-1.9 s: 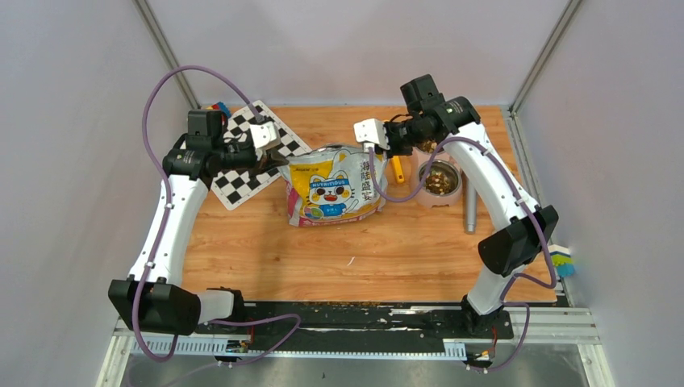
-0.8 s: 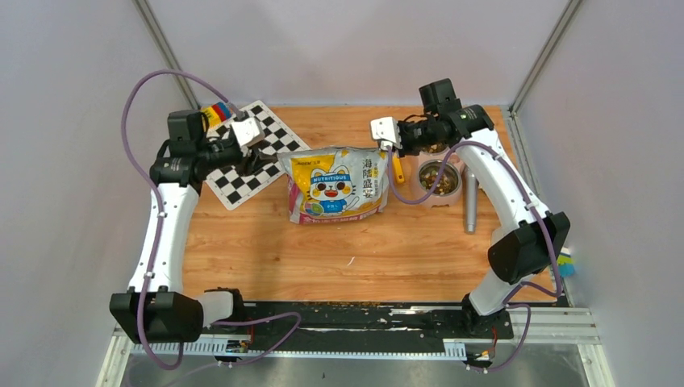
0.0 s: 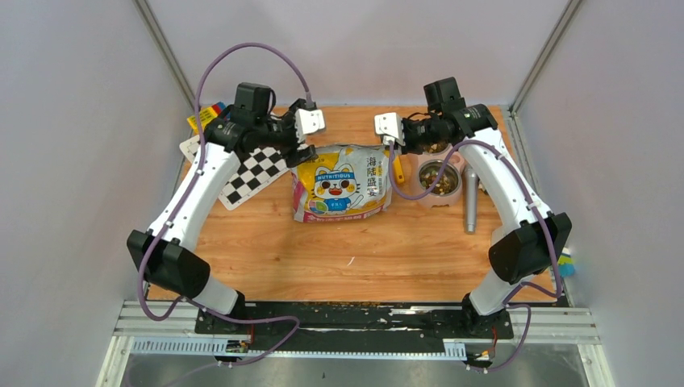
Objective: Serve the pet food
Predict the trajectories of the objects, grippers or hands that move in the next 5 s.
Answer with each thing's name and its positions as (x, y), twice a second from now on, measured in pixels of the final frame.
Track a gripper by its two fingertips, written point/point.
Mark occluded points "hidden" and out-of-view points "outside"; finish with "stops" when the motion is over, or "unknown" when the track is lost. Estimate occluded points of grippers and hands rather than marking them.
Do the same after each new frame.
robot's left gripper: (314, 130)/(319, 158) (327, 151)/(327, 154) (327, 155)/(327, 155) (326, 149)/(327, 157) (335, 150)/(335, 158) (336, 154)/(336, 155) (339, 142)/(340, 156) (342, 152)/(342, 152) (348, 139)/(351, 156) (354, 143)/(356, 160) (352, 163)/(352, 165)

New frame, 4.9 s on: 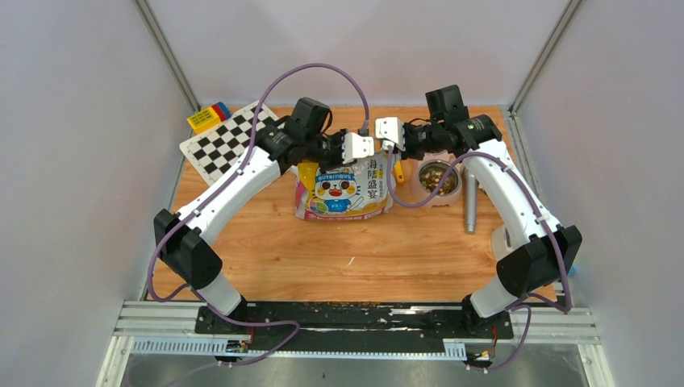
robot's left gripper: (352, 162)/(352, 166) (352, 163)/(352, 163) (342, 152)/(343, 161) (336, 153)/(338, 168) (337, 159)/(337, 159) stops
robot's right gripper: (388, 151)/(388, 149) (388, 151)/(388, 149) (388, 151)/(388, 149) (388, 151)/(388, 149) (388, 151)/(388, 149) (370, 155)/(368, 133) (367, 168)/(364, 145) (366, 159)/(364, 148) (368, 164)/(367, 152) (367, 155)/(367, 154) (365, 159)/(364, 148)

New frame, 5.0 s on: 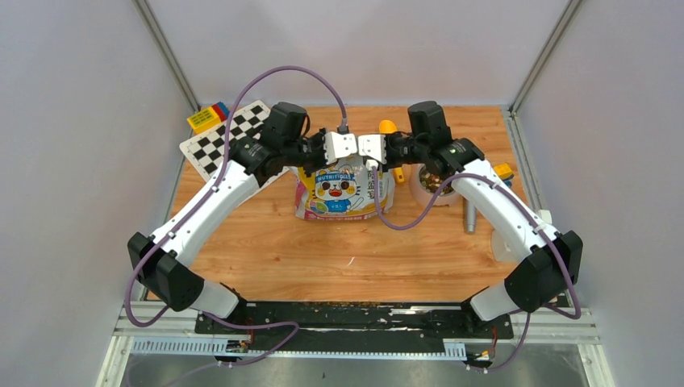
robot's left gripper: (337, 161)/(337, 161) (338, 163)/(338, 163) (338, 163)/(338, 163) (337, 161)/(337, 161) (337, 156)/(337, 156) (320, 142)/(327, 159) (316, 134)/(324, 160) (325, 150)/(325, 150) (321, 153)/(321, 153) stops
robot's right gripper: (364, 158)/(364, 148) (364, 161)/(364, 152) (362, 159)/(362, 152) (364, 156)/(364, 155) (367, 160)/(367, 159) (372, 153)/(372, 151) (373, 152)/(374, 150) (373, 152)/(374, 151) (373, 151)/(373, 149) (385, 135)/(388, 125) (375, 134)/(379, 106)

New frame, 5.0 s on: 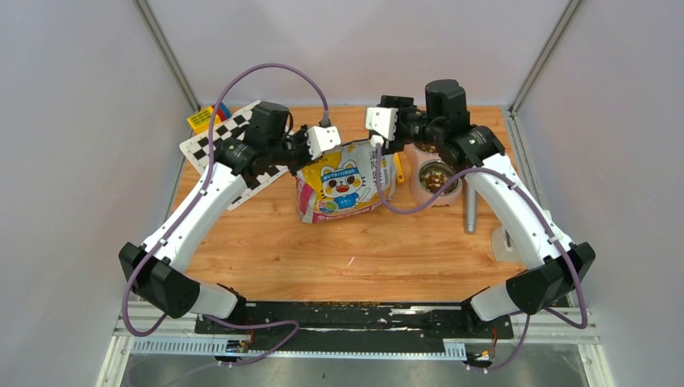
robot's right gripper: (374, 135)/(377, 108) (353, 165)/(349, 142) (349, 164)/(345, 143) (348, 160)/(346, 149) (348, 154)/(348, 152) (352, 152)/(352, 150) (372, 137)/(372, 135) (373, 141)/(373, 123) (356, 144)/(356, 143) (362, 147)/(362, 127) (381, 134)/(381, 129)

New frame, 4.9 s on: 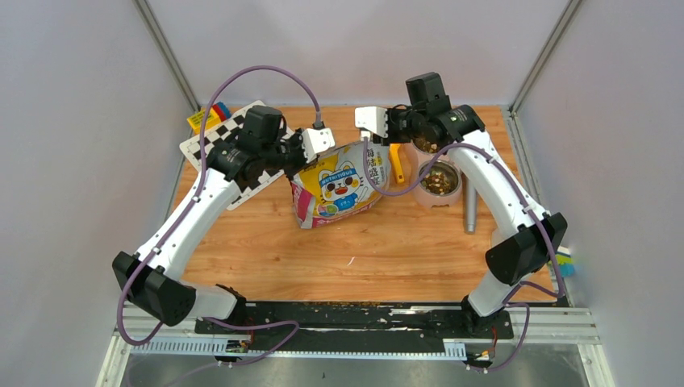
robot's right gripper: (380, 135)/(380, 125) (384, 135)/(384, 130) (392, 134)/(391, 124) (391, 133)/(391, 126) (381, 146)/(379, 130) (365, 149)/(363, 139) (359, 146)/(359, 145) (357, 155)/(354, 138) (353, 148)/(353, 147) (347, 159)/(344, 138) (338, 154)/(338, 152)

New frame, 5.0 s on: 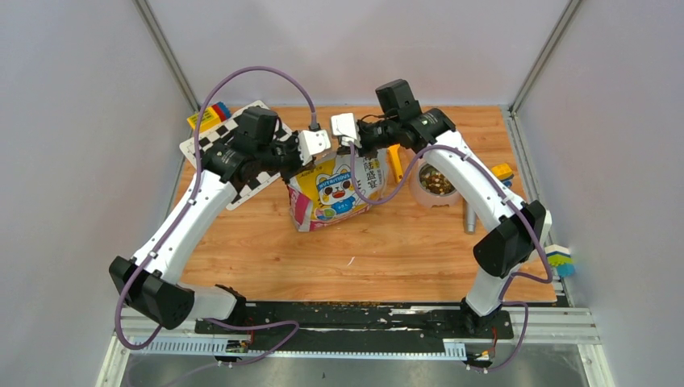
robot's left gripper: (315, 167)/(315, 167) (315, 168)/(315, 168) (315, 168)/(315, 168) (314, 170)/(314, 170) (315, 145)/(322, 167) (331, 134)/(339, 163) (323, 148)/(328, 165) (318, 158)/(320, 162) (312, 144)/(321, 170) (295, 131)/(311, 163) (230, 132)/(261, 158)
robot's right gripper: (338, 154)/(337, 152) (333, 167)/(330, 149) (326, 163)/(326, 161) (338, 158)/(337, 147) (343, 152)/(343, 151) (343, 151)/(343, 150) (344, 151)/(343, 149) (344, 150)/(344, 149) (343, 150)/(343, 144) (344, 157)/(347, 122) (410, 142)/(445, 112)

